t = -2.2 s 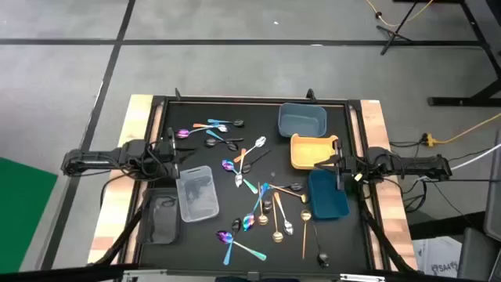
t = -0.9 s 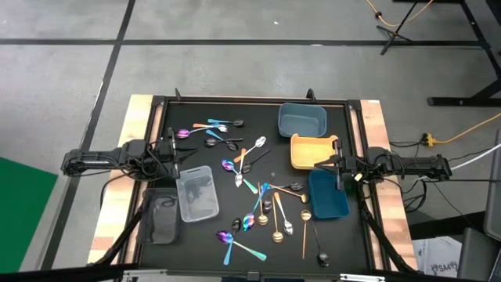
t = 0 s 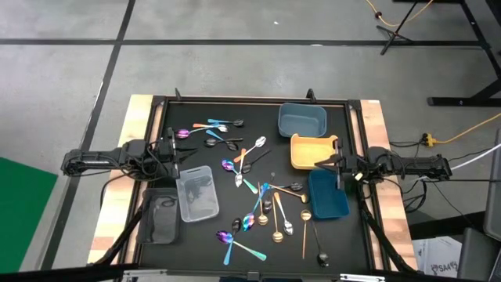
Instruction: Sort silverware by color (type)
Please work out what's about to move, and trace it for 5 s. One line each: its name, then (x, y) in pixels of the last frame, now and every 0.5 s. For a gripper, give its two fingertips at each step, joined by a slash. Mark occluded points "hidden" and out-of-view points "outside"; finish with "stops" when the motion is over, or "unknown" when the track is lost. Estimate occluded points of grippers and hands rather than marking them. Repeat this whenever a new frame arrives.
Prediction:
robot's right gripper: (315, 165)/(315, 165) (319, 155)/(319, 148) (322, 155)/(321, 143) (315, 144)/(317, 132) (293, 139)/(298, 127) (273, 147)/(275, 136) (255, 154)/(255, 143) (253, 160)/(252, 149) (254, 164)/(253, 154) (254, 163)/(254, 158) (254, 161)/(254, 161)

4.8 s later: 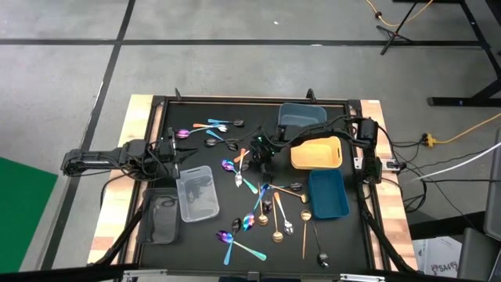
black spoon: (256, 161) (256, 157) (259, 152) (272, 138) (288, 125) (297, 122) (300, 123) stops
robot's left gripper: (199, 150)/(199, 152) (199, 150)/(199, 152) (195, 144)/(195, 146) (193, 142)/(193, 144) (193, 142)/(193, 144) (193, 142)/(193, 144) (191, 140)/(192, 141) (209, 132)/(210, 134) (235, 125)/(236, 127) (231, 114)/(234, 120) (221, 126)/(224, 130)
robot's right gripper: (254, 162)/(254, 160) (254, 160)/(254, 160) (258, 155)/(258, 155) (271, 143)/(271, 143) (293, 120)/(293, 120) (299, 120)/(299, 120) (297, 124)/(297, 124) stops

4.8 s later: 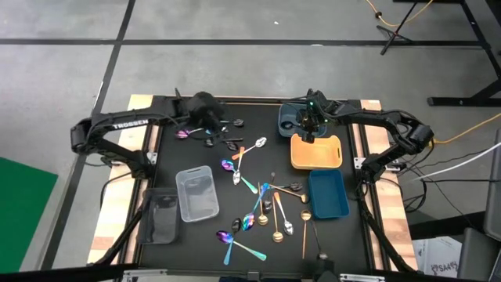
black spoon: (222, 142) (222, 142) (222, 142) (223, 141) (224, 141) (224, 140) (228, 140) (252, 130) (271, 124) (288, 119) (294, 120)
robot's left gripper: (223, 121)/(225, 126) (223, 133)/(225, 138) (222, 139)/(224, 144) (220, 139)/(222, 144) (222, 142)/(223, 144) (222, 143)/(222, 143) (227, 145)/(227, 145) (258, 130)/(258, 130) (280, 109)/(280, 110) (293, 112)/(293, 113) (297, 122)/(297, 122)
robot's right gripper: (297, 126)/(298, 123) (297, 126)/(298, 123) (297, 126)/(298, 123) (297, 126)/(298, 123) (297, 126)/(298, 123) (298, 126)/(298, 123) (303, 120)/(304, 117) (306, 115)/(307, 111) (306, 115)/(307, 112) (315, 107)/(316, 104) (315, 108)/(317, 104)

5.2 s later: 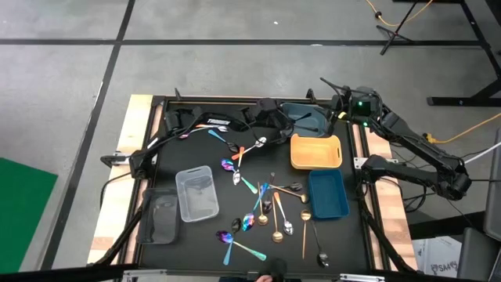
robot's left gripper: (296, 122)/(296, 123) (296, 123)/(296, 123) (295, 120)/(296, 123) (296, 118)/(297, 121) (291, 117)/(292, 120) (269, 124)/(269, 129) (250, 137)/(250, 142) (248, 157)/(248, 161) (249, 185)/(249, 189) (248, 190)/(248, 195) (248, 190)/(248, 194)
robot's right gripper: (315, 108)/(317, 105) (316, 112)/(317, 109) (316, 112)/(317, 109) (315, 113)/(316, 110) (312, 118)/(313, 115) (300, 137)/(300, 133) (298, 160)/(297, 156) (305, 190)/(303, 186) (316, 238)/(312, 235) (326, 260)/(322, 257) (321, 255)/(317, 253)

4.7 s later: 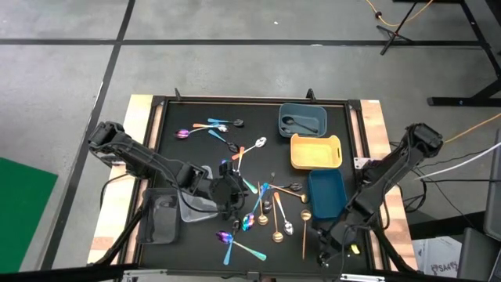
black spoon: (320, 248) (320, 248) (320, 248) (320, 248) (317, 247) (316, 247) (311, 248) (301, 243) (288, 210) (283, 169) (291, 132)
robot's right gripper: (323, 259)/(319, 257) (321, 250)/(317, 249) (321, 248)/(317, 246) (321, 248)/(318, 247) (319, 247)/(319, 247) (318, 248)/(318, 248) (313, 253)/(313, 253) (297, 245)/(297, 245) (281, 204)/(281, 204) (283, 164)/(283, 164) (293, 126)/(293, 126)

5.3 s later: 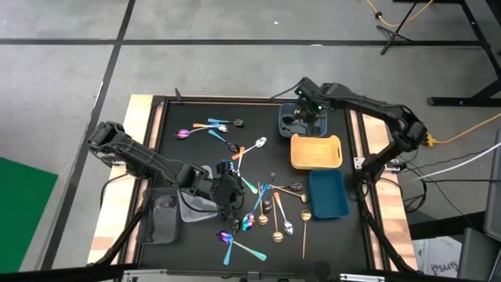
robot's left gripper: (244, 189)/(245, 193) (244, 189)/(245, 193) (244, 188)/(245, 192) (245, 188)/(245, 192) (255, 180)/(256, 184) (255, 156)/(260, 164) (238, 143)/(244, 148) (233, 150)/(238, 154) (236, 154)/(241, 157) (238, 157)/(243, 161) (245, 152)/(249, 156)
robot's right gripper: (301, 120)/(301, 120) (298, 120)/(298, 120) (296, 120)/(296, 120) (296, 122)/(296, 119) (295, 119)/(295, 117) (292, 112)/(292, 110) (292, 114)/(293, 111) (287, 123)/(287, 121) (278, 153)/(277, 150) (275, 170)/(273, 167) (272, 170)/(271, 168)

